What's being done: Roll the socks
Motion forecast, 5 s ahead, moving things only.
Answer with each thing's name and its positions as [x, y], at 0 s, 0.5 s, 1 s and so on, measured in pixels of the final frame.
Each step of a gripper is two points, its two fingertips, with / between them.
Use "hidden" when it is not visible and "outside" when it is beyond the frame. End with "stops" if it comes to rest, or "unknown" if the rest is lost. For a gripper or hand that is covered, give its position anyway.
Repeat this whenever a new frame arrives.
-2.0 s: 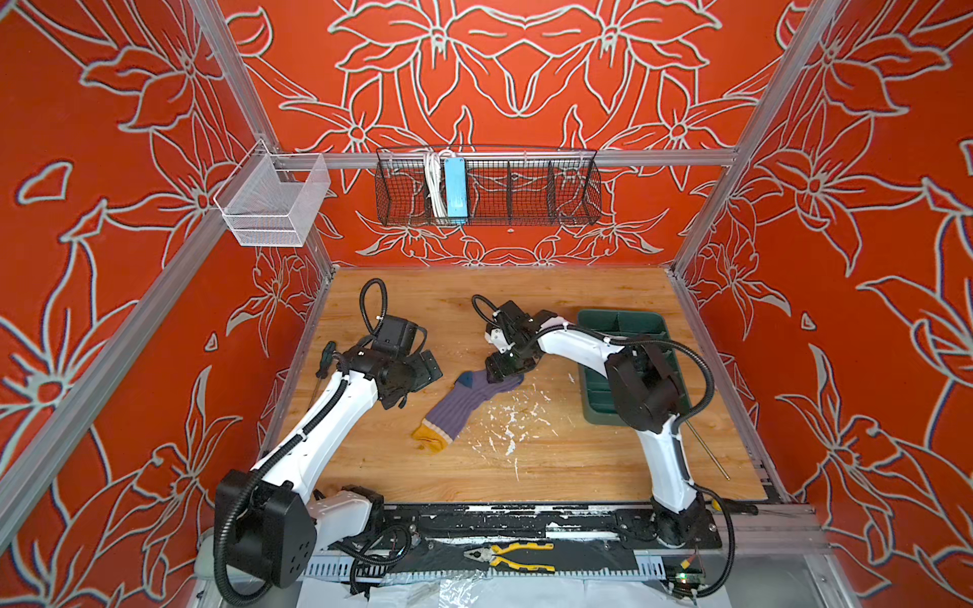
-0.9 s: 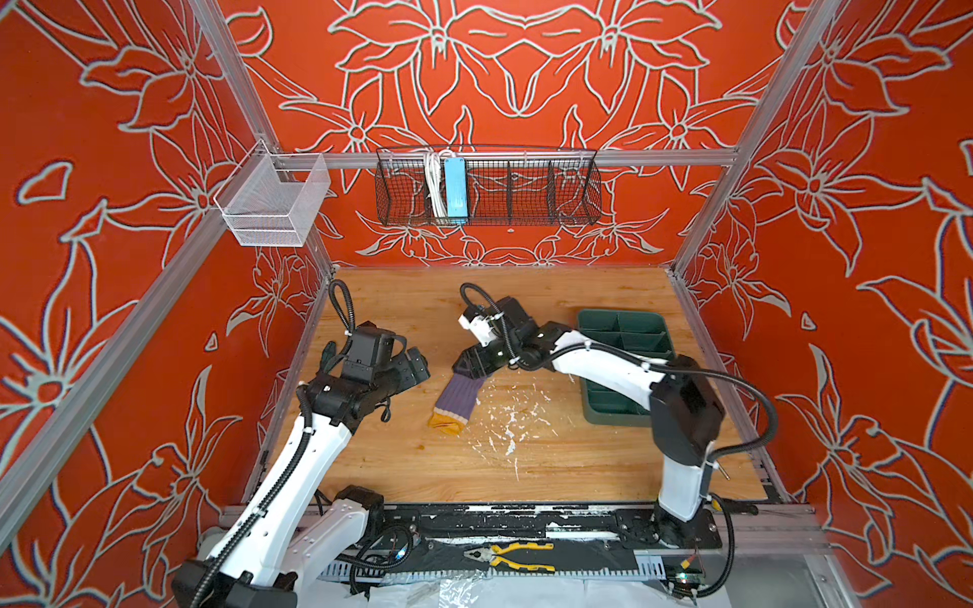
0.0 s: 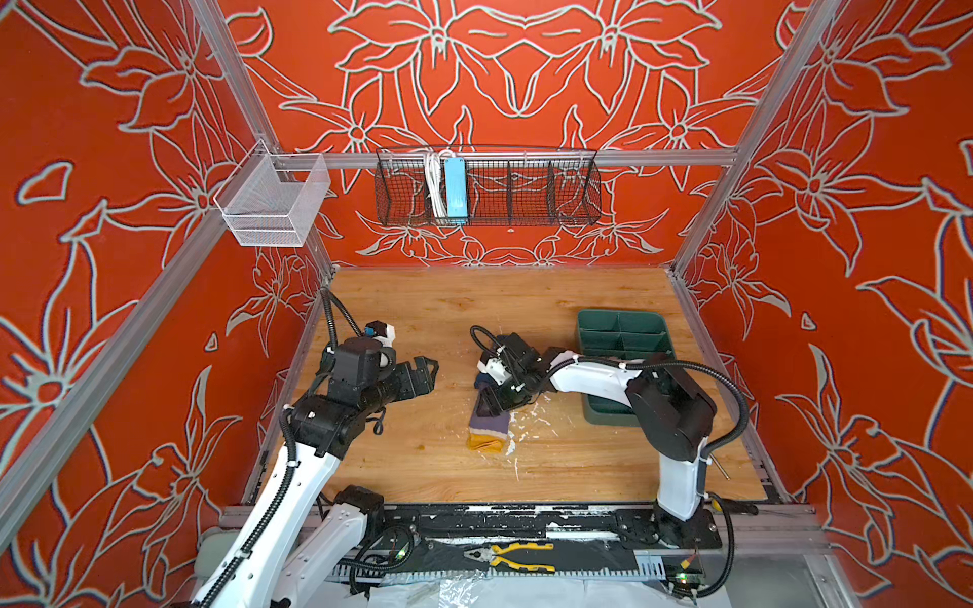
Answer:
left gripper: [436, 362]/[432, 389] [461, 398]/[438, 413] [438, 391]/[438, 430] [438, 392]/[437, 431] [444, 403]/[443, 438] [462, 429]/[464, 455] [479, 451]/[482, 468] [484, 449]/[491, 465] [489, 447]/[495, 460] [490, 452]/[494, 458] [480, 461]/[485, 462]
right gripper: [479, 407]/[488, 412] [499, 395]/[517, 406] [517, 459]/[532, 470] [507, 451]/[517, 466] [502, 450]/[511, 462] [500, 449]/[508, 454] [499, 449]/[506, 449] [501, 450]/[509, 450] [504, 449]/[512, 449] [510, 447]/[520, 447] [529, 412]/[546, 418]

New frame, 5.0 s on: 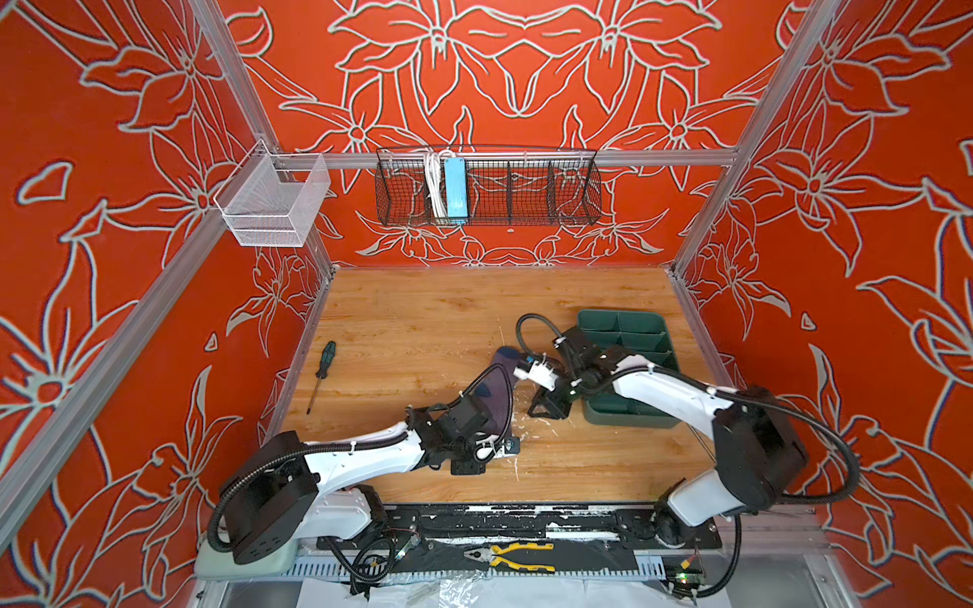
left gripper: [480, 461]/[485, 462] [484, 455]/[490, 457] [487, 452]/[493, 454] [488, 451]/[494, 453] [487, 447]/[493, 448] [477, 419]/[477, 431] [473, 427]/[473, 444] [484, 449]/[489, 465] [495, 447]/[501, 459] stops
right gripper: [529, 412]/[546, 418] [570, 408]/[584, 423] [537, 439]/[551, 457] [509, 447]/[520, 466] [504, 442]/[513, 461] [510, 451]/[520, 462] [508, 457]/[518, 460] [507, 453]/[517, 454] [512, 450]/[521, 450] [524, 441]/[537, 443] [563, 402]/[577, 414]

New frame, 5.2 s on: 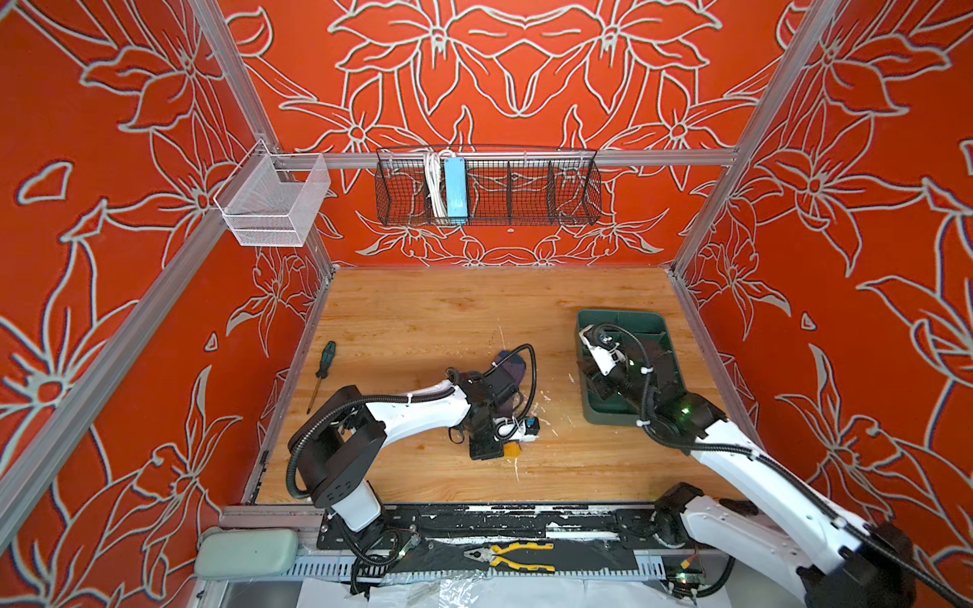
left gripper: [491, 451]/[497, 453] [494, 436]/[502, 435] [493, 433]/[500, 430] [470, 416]/[469, 423] [448, 399]/[437, 416] [463, 416]/[455, 439] [506, 447]/[508, 466] [515, 448]/[520, 461] [510, 443]/[514, 449] [495, 450]/[501, 449] [497, 442]/[505, 439]
right gripper: [585, 378]/[598, 397] [535, 442]/[550, 462] [506, 441]/[515, 458] [507, 446]/[516, 456] [508, 451]/[517, 454] [506, 448]/[515, 448] [507, 445]/[516, 445] [516, 442]/[527, 443] [530, 435]/[545, 440] [577, 389]/[591, 402] [556, 427]/[573, 442]

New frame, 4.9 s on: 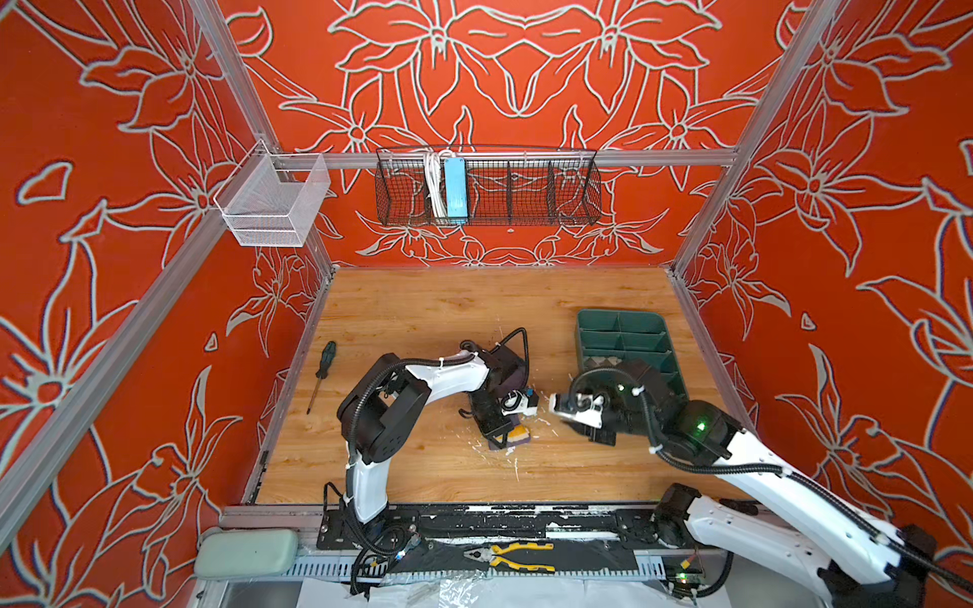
purple sock with yellow cuff: [509, 398] [509, 398] [509, 398] [509, 398] [506, 401] [502, 417] [502, 416] [503, 413] stops
left gripper: [497, 442]/[505, 439] [497, 439]/[505, 436] [497, 439]/[505, 436] [497, 439]/[505, 436] [485, 421]/[499, 415] [451, 407]/[440, 425] [465, 416]/[456, 435] [491, 431]/[489, 444] [517, 445]/[523, 453] [497, 456]/[503, 459] [491, 447]/[499, 447]
right gripper: [566, 423]/[584, 438] [520, 444]/[532, 461] [511, 442]/[521, 458] [509, 441]/[520, 456] [514, 448]/[525, 458] [514, 451]/[523, 454] [516, 448]/[526, 449] [520, 444]/[530, 445] [523, 439]/[534, 441] [543, 422]/[560, 427] [582, 388]/[597, 404]

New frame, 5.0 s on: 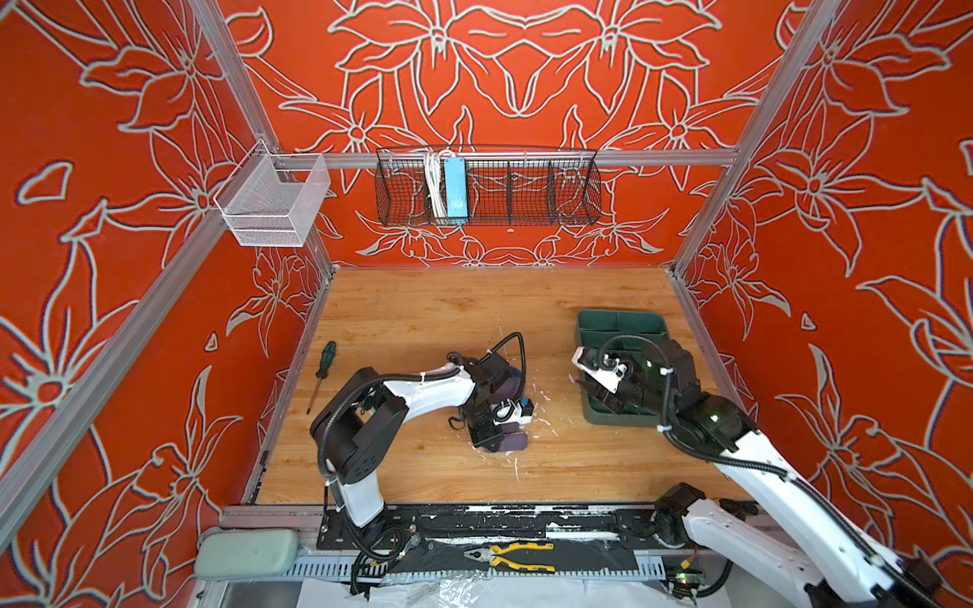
left gripper: [491, 447]/[499, 447] [491, 439]/[499, 436] [490, 437]/[497, 434] [467, 421]/[482, 413] [445, 403]/[433, 427] [496, 459]/[497, 477] [498, 458]/[502, 470] [501, 458]/[507, 462] [502, 451]/[509, 451] [500, 445]/[508, 443] [496, 438]/[505, 435]
right gripper: [582, 388]/[598, 404] [521, 453]/[540, 471] [508, 443]/[519, 461] [514, 451]/[526, 461] [514, 453]/[523, 454] [512, 441]/[521, 441] [528, 429]/[542, 431] [544, 417]/[562, 421] [570, 425]/[587, 436] [557, 440]/[574, 456] [517, 448]/[533, 465]

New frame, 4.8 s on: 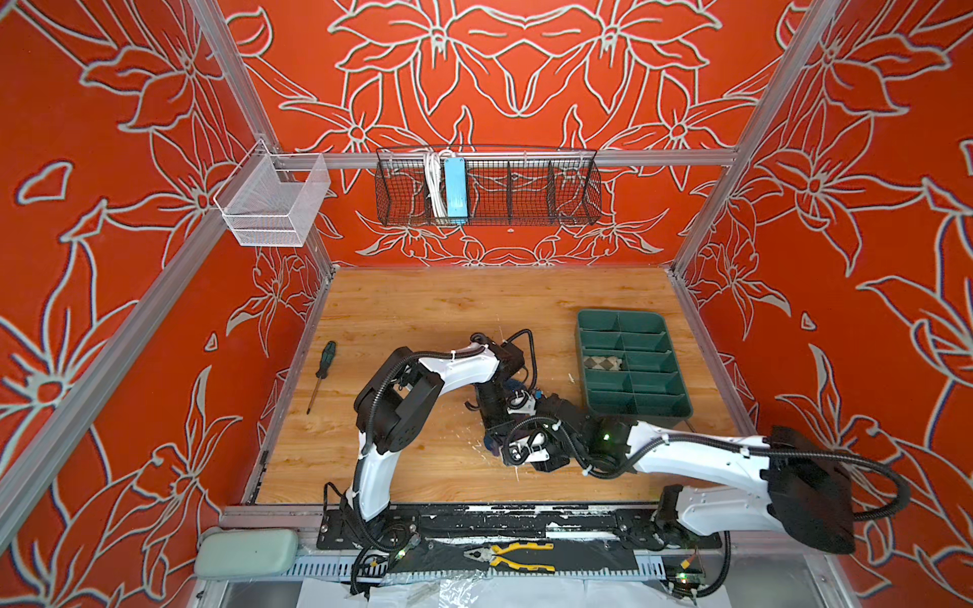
left gripper: [499, 442]/[506, 439] [492, 431]/[503, 427] [465, 420]/[482, 407] [445, 400]/[430, 423] [476, 424]/[470, 447] [521, 451]/[524, 469] [512, 448]/[518, 454] [496, 443]/[504, 443] [496, 435]/[505, 432] [497, 430]/[506, 427] [496, 427]/[505, 424]
right gripper: [520, 450]/[537, 467] [513, 446]/[527, 462] [518, 454]/[529, 461] [515, 448]/[525, 448] [514, 444]/[523, 444] [515, 439]/[524, 439] [528, 434]/[541, 437] [569, 392]/[586, 406] [568, 425]/[586, 442] [526, 444]/[541, 459] [515, 436]/[528, 451]

